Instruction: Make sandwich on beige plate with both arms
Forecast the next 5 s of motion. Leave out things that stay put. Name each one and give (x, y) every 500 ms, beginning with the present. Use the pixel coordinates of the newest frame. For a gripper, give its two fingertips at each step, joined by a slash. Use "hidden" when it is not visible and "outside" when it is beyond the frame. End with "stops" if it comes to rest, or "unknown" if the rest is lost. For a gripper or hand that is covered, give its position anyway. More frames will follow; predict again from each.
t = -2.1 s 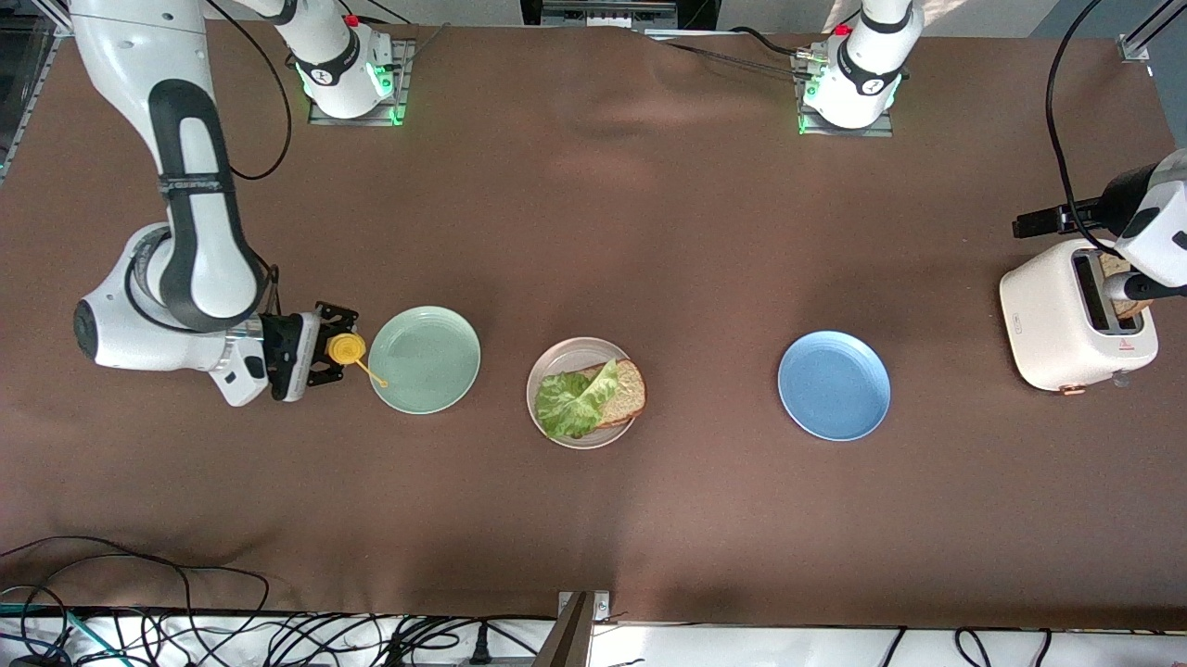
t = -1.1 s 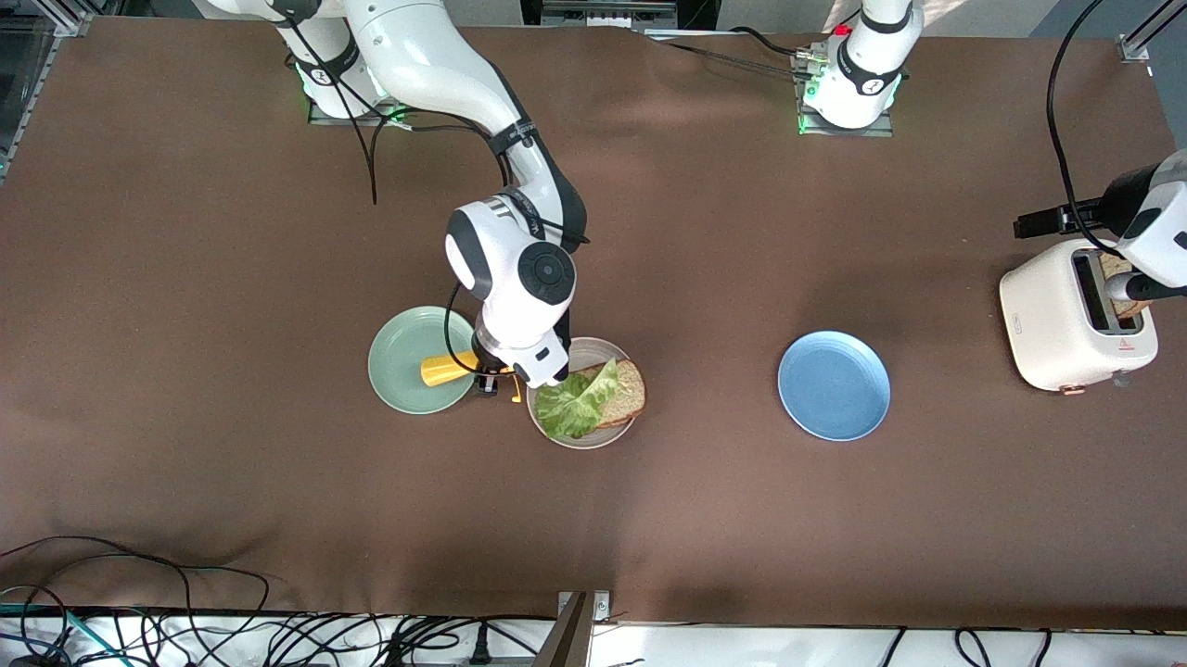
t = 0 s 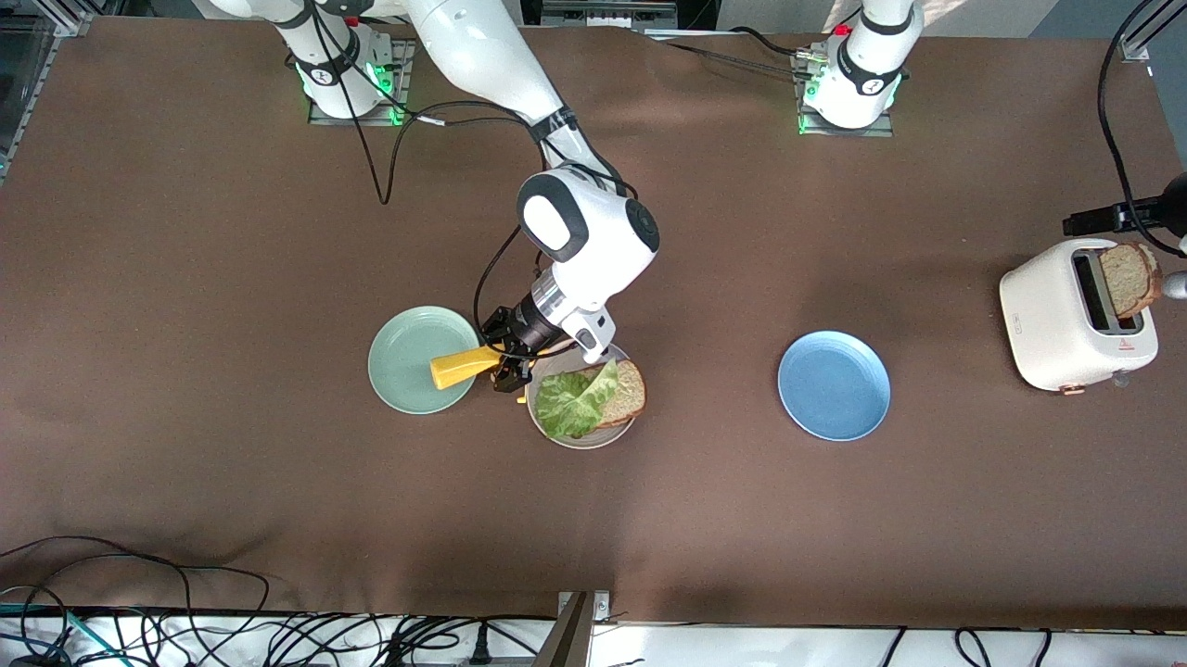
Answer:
yellow mustard bottle: (466, 365) (408, 359) (351, 353) (301, 347) (311, 339) (329, 337) stops
toasted bread slice: (1130, 280) (1130, 280) (1130, 280) (1130, 280) (1130, 280) (1130, 280) (1131, 280) (1122, 280) (1098, 280) (1048, 289) (939, 320)
robot's left gripper: (1068, 226)/(1138, 217) (1117, 219)/(1182, 212) (1138, 222)/outside (1139, 246)/outside (1123, 262)/(1177, 264) (1112, 265)/(1152, 266) (1125, 266)/(1133, 267) (1144, 253)/(1152, 255) (1147, 238)/(1153, 239) (1057, 265)/(1061, 266) (947, 295)/(952, 294)
robot's right gripper: (481, 375)/(480, 373) (455, 366)/(455, 366) (370, 356)/(370, 356) (313, 354)/(313, 354) (337, 338)/(337, 338) (357, 335)/(356, 334) (336, 355)/(332, 323) (280, 359)/(275, 311) (220, 355)/(224, 299) (198, 355)/(217, 298) (158, 330)/(198, 282)

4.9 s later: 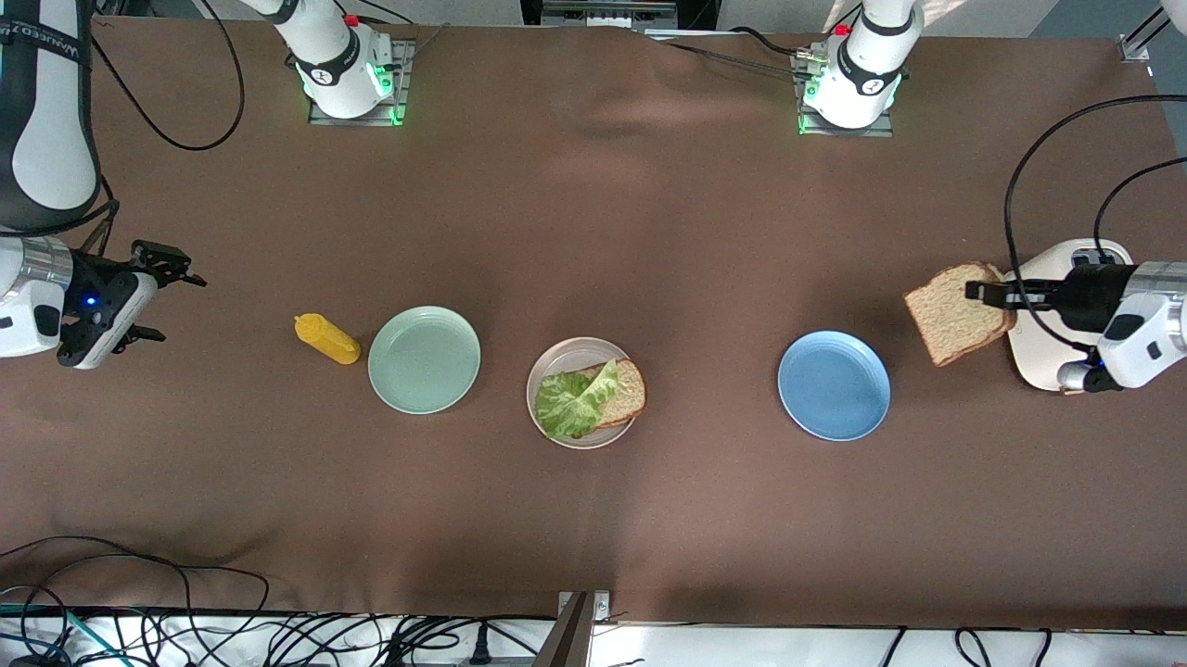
toasted bread slice: (959, 313) (844, 351) (736, 380) (652, 389) (603, 386) (583, 394) (568, 398) (566, 400) (577, 401) (589, 402) (593, 402)
robot's left gripper: (969, 288)/(974, 288) (849, 329)/(853, 329) (738, 357)/(743, 356) (650, 364)/(655, 364) (603, 360)/(608, 360) (583, 371)/(588, 370) (567, 378)/(572, 377) (564, 375)/(568, 374) (567, 383)/(596, 377) (600, 407)/(636, 396) (633, 410)/(673, 400)
robot's right gripper: (162, 334)/(200, 284) (144, 301)/(198, 268) (129, 277)/(192, 260) (127, 272)/(194, 262) (122, 258)/(190, 256) (92, 244)/(165, 245) (78, 239)/(152, 241) (55, 232)/(127, 236) (44, 227)/(117, 232) (21, 220)/(93, 228) (26, 217)/(97, 224)

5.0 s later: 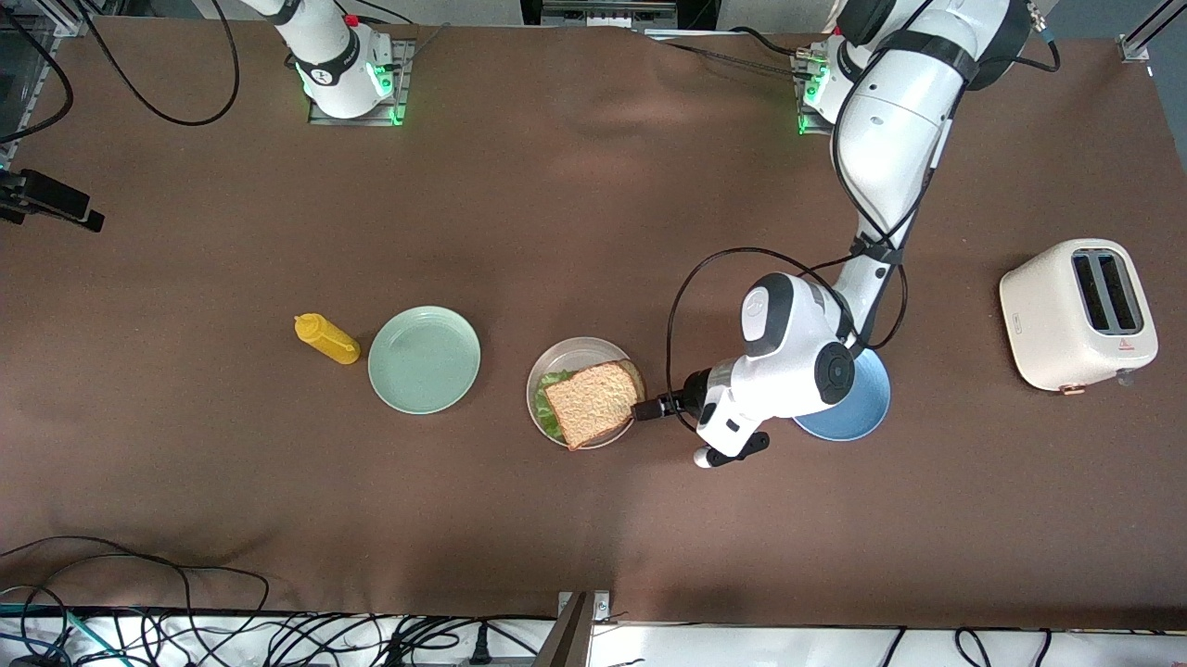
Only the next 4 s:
robot's left gripper: (634, 410)/(674, 400) (726, 397)/(776, 391) (863, 359)/(920, 350) (960, 309)/(1021, 301) (970, 246)/(1038, 241) (977, 235)/(1045, 229) stops
robot's right gripper: (26, 217)/(97, 224) (19, 215)/(91, 223) (6, 212)/(79, 222) (18, 215)/(92, 222) (63, 223)/(137, 224) (95, 232)/(170, 229) (90, 232)/(165, 230) (80, 231)/(155, 230) (79, 231)/(154, 230)

